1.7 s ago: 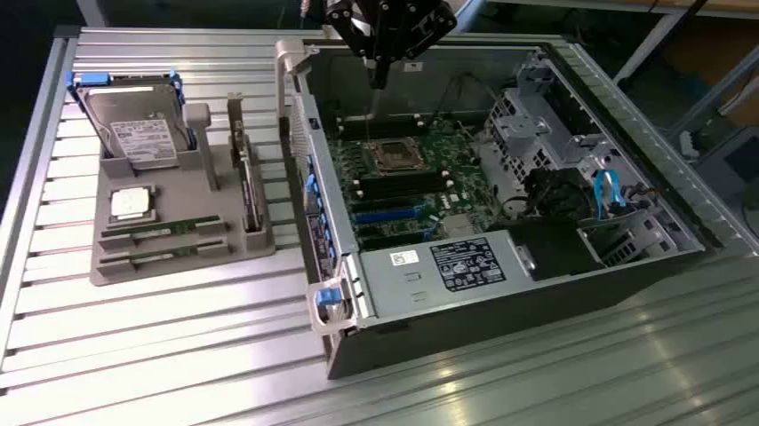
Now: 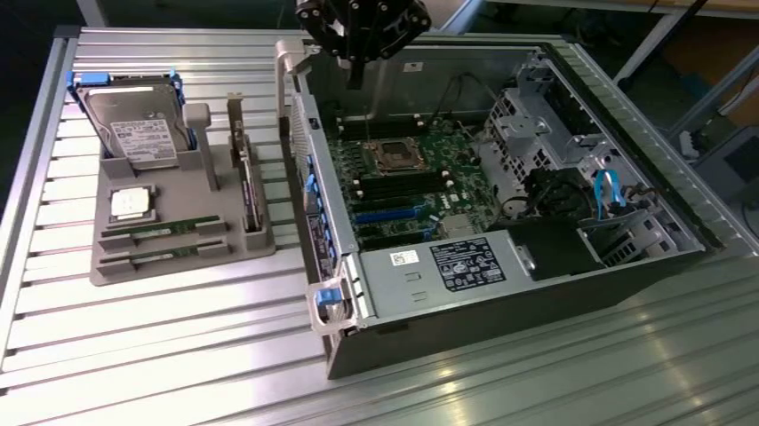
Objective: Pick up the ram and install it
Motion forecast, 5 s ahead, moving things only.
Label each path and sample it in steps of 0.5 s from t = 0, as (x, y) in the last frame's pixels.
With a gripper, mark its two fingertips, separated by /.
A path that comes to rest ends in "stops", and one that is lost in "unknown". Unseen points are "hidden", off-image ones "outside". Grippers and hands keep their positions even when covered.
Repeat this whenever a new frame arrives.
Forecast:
black two-finger robot gripper: (352, 89)/(358, 89) (331, 89)/(337, 89) (310, 90)/(318, 90) (292, 91)/(299, 91) (272, 93)/(279, 93) (254, 94)/(261, 94) (239, 95)/(247, 95) (223, 96)/(231, 96) (205, 98)/(212, 98) (182, 99)/(189, 99) (160, 101)/(168, 101)

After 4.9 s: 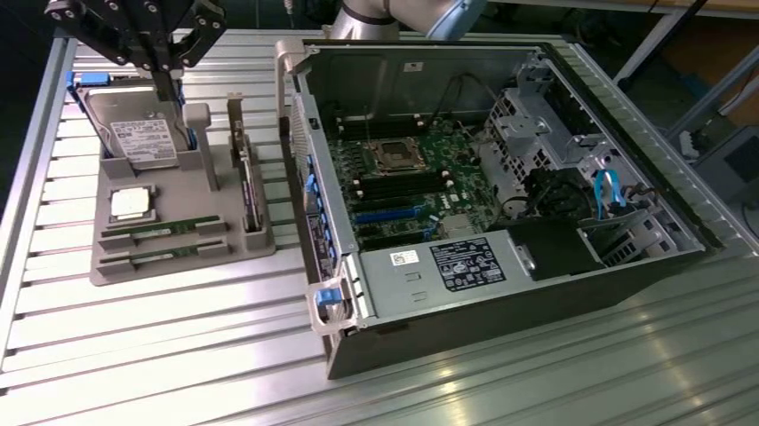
black two-finger robot gripper: (164, 101)/(171, 101) (147, 102)/(154, 102) (136, 103)/(143, 103) (132, 104)/(139, 104) (129, 104)/(136, 104) (125, 105)/(132, 105) stops

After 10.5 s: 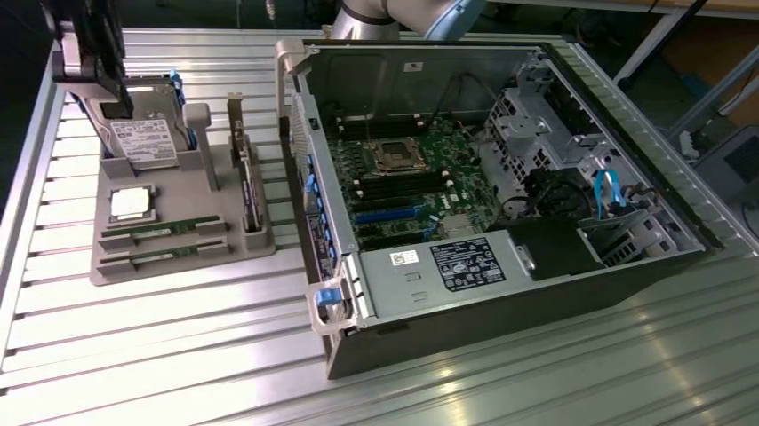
black two-finger robot gripper: (119, 117)/(120, 114) (119, 118)/(120, 114) (119, 118)/(120, 115) (119, 118)/(120, 115) (119, 120)/(120, 116) (119, 124)/(121, 121) (121, 130)/(123, 127) (126, 140)/(127, 136) (132, 152)/(133, 148) (136, 161)/(138, 157) (140, 168)/(141, 165)

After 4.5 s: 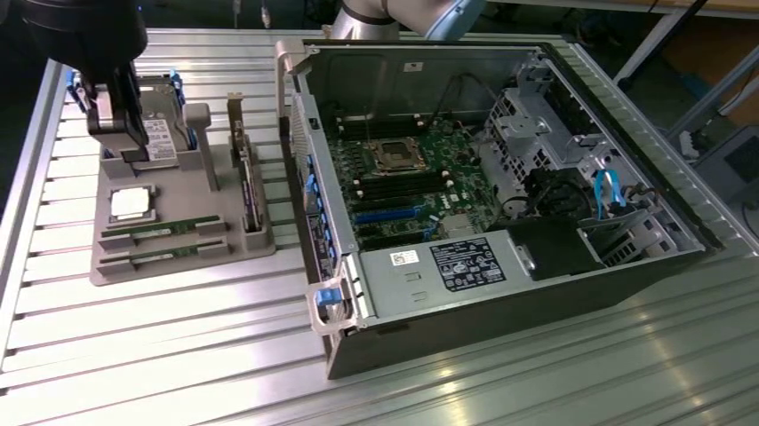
black two-finger robot gripper: (136, 161)/(138, 157) (140, 168)/(141, 165) (143, 175)/(145, 172) (146, 181)/(147, 178) (148, 187)/(149, 183) (148, 191)/(149, 188) (148, 196)/(149, 192) (148, 202)/(149, 198) (147, 210)/(148, 205) (146, 218)/(148, 212) (146, 224)/(148, 218)

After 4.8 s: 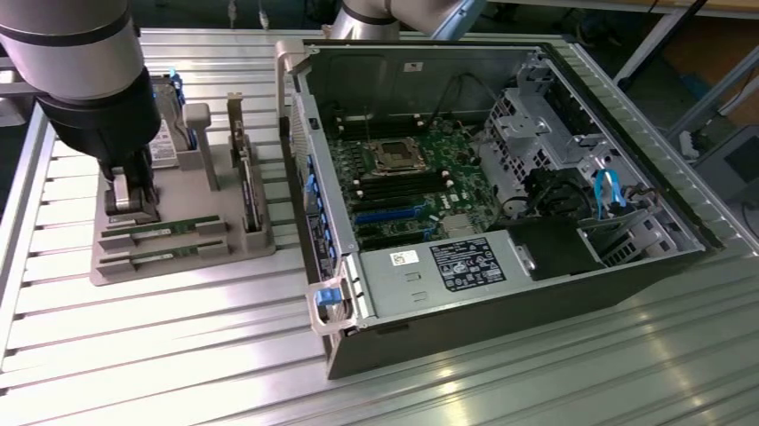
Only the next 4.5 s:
black two-finger robot gripper: (146, 222)/(147, 217) (147, 226)/(148, 219) (148, 229)/(150, 222) (150, 233)/(151, 225) (151, 236)/(152, 228) (154, 241)/(155, 232) (156, 244)/(157, 235) (158, 247)/(159, 239) (160, 251)/(161, 243) (162, 255)/(163, 247)

